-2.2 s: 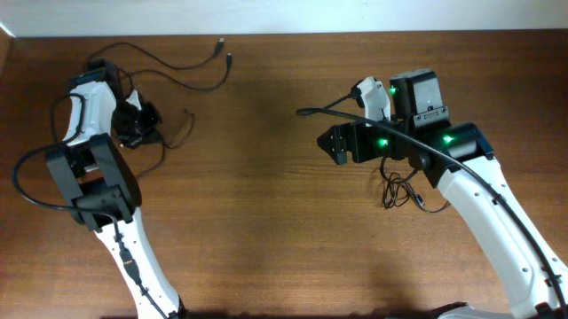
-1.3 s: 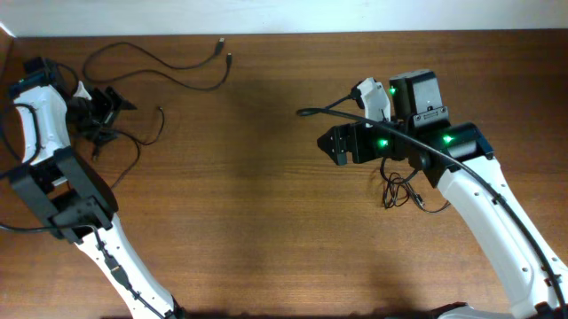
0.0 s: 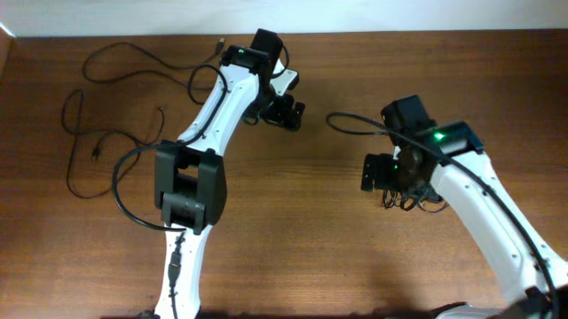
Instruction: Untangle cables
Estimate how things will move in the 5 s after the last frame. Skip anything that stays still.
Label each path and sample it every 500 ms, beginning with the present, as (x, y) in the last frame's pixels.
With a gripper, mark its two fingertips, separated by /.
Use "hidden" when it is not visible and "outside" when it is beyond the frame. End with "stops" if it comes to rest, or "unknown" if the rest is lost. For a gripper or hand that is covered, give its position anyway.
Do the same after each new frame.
thin black cable with silver USB plug: (405, 192) (405, 192) (397, 194) (369, 168) (343, 143) (358, 153) (366, 154) (354, 150) (350, 153) (353, 142) (345, 126)
robot's left gripper: (264, 118)/(299, 128) (260, 116)/(294, 127) (260, 116)/(294, 127) (261, 116)/(295, 126) (321, 147)/(346, 146) (316, 142)/(336, 138) (336, 147)/(348, 140) (336, 151)/(336, 151) (340, 136)/(340, 136) (289, 125)/(289, 125) (337, 106)/(337, 106)
robot's right gripper: (368, 183)/(414, 192) (380, 195)/(398, 198) (379, 200)/(379, 200) (371, 168)/(371, 168) (345, 146)/(345, 146) (368, 156)/(368, 157) (360, 146)/(360, 146) (359, 150)/(365, 153) (364, 152)/(401, 169) (386, 166)/(423, 181) (356, 154)/(391, 170)

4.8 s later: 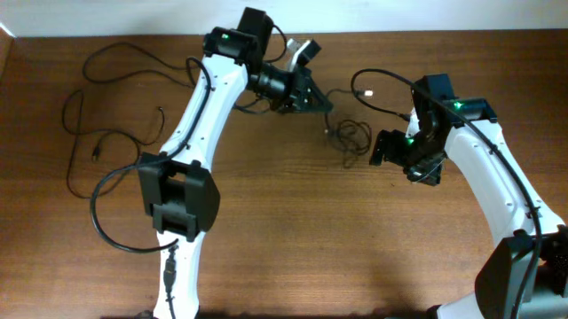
thin black cable with silver USB plug: (348, 131) (341, 117) (351, 113) (351, 120) (351, 126) (356, 131) (360, 135) (364, 145) (368, 157) (358, 157) (349, 157)
robot's left gripper: (329, 108)/(329, 108) (349, 102)/(349, 102) (350, 100)/(350, 100) (346, 108)/(346, 108) (349, 106)/(349, 106) (358, 106)/(358, 106) (329, 103)/(329, 102) (265, 127)/(297, 118) (315, 122)/(330, 97) (348, 142)/(365, 121) (359, 139)/(373, 118)
robot's right gripper: (370, 162)/(406, 177) (346, 137)/(379, 153) (344, 122)/(366, 135) (405, 131)/(439, 155) (380, 120)/(405, 146) (356, 116)/(371, 136) (368, 125)/(368, 125) (384, 103)/(384, 103) (380, 104)/(380, 104) (354, 107)/(354, 107) (361, 95)/(361, 95)

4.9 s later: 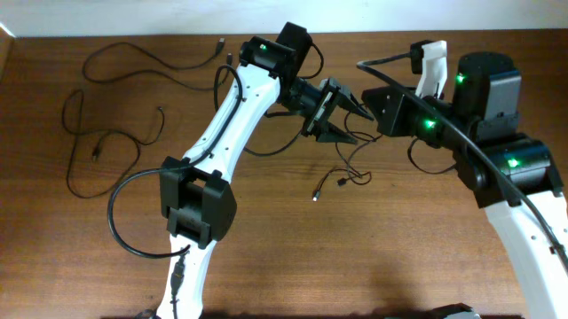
thin black cable with silver USB plug: (350, 157) (348, 157) (343, 159) (311, 147) (279, 135) (246, 128) (210, 146) (173, 164) (144, 177) (125, 184) (107, 191)
robot's left gripper: (358, 141)/(372, 118) (363, 136)/(373, 119) (363, 129)/(363, 129) (303, 107)/(303, 107) (243, 56)/(243, 56) (212, 85)/(212, 85) (226, 107)/(226, 107) (155, 135)/(155, 135) (70, 168)/(70, 168) (31, 209)/(31, 209) (2, 226)/(29, 188)
robot's right gripper: (363, 95)/(364, 95) (357, 93)/(357, 93) (356, 100)/(356, 100) (387, 144)/(391, 145) (382, 146)/(386, 147) stops

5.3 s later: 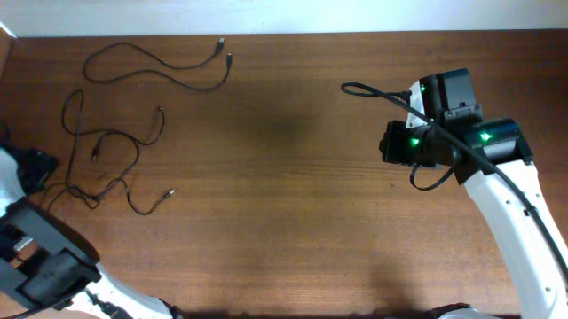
long black cable with small plugs: (103, 145) (103, 145) (103, 145) (103, 145) (103, 145) (103, 145) (103, 145) (104, 141) (104, 135) stops
thin black cable with silver USB plug: (96, 195) (96, 195) (96, 195) (96, 194) (98, 202) (99, 211) stops
robot's left gripper: (21, 207)/(48, 174) (74, 194)/(99, 168) (78, 205)/(90, 192) (83, 200)/(83, 200) (78, 221)/(78, 220) (91, 246)/(116, 213) (78, 189)/(95, 167) (97, 199)/(97, 199) (92, 195)/(92, 195) (75, 184)/(84, 175) (90, 187)/(110, 162)

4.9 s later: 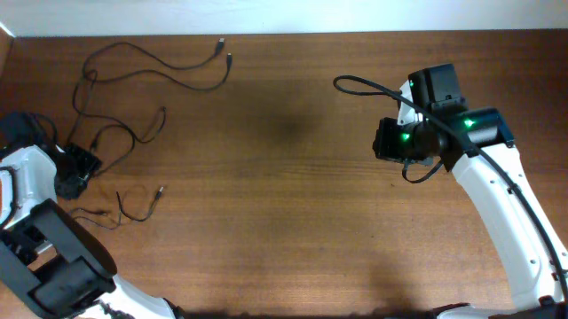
thin black cable with silver USB plug: (99, 214) (99, 214) (98, 217) (95, 220) (85, 218) (83, 219) (83, 220) (80, 214) (80, 206) (76, 205) (75, 205)
robot's left gripper: (81, 188)/(95, 170) (105, 189)/(129, 170) (122, 211)/(130, 205) (104, 208)/(104, 208) (77, 200)/(109, 169) (16, 237)/(33, 190) (18, 303)/(20, 264) (12, 278)/(12, 278) (22, 230)/(37, 205) outside/(10, 176) (114, 109)/(145, 83)
robot's right gripper: (373, 146)/(378, 147) (372, 144)/(377, 145) (372, 143)/(376, 144) (372, 143)/(377, 144) (372, 143)/(377, 144) (371, 147)/(372, 148) (370, 149)/(372, 149) (370, 150)/(372, 150) (369, 150)/(371, 151) (357, 148)/(381, 154) (369, 160)/(413, 169)

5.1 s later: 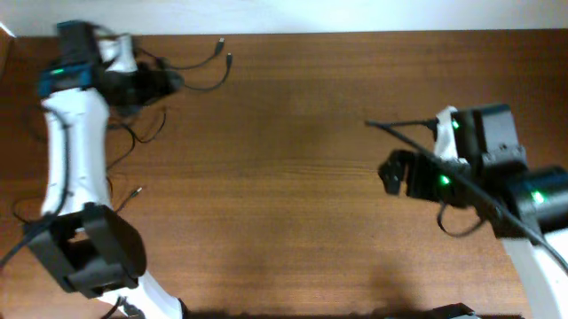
robot's left gripper: (152, 99)/(186, 82) (199, 97)/(240, 93) (199, 97)/(240, 93) (198, 97)/(240, 93) (198, 97)/(240, 93) (198, 97)/(240, 93) (198, 97)/(240, 93) (196, 110)/(238, 106) (153, 206)/(204, 206) (160, 193)/(207, 191) (147, 198)/(194, 191)
robot's right gripper: (381, 172)/(428, 181) (416, 223)/(468, 230) (417, 224)/(468, 231) (424, 194)/(477, 191) (419, 188)/(470, 185) (415, 192)/(464, 191) stops

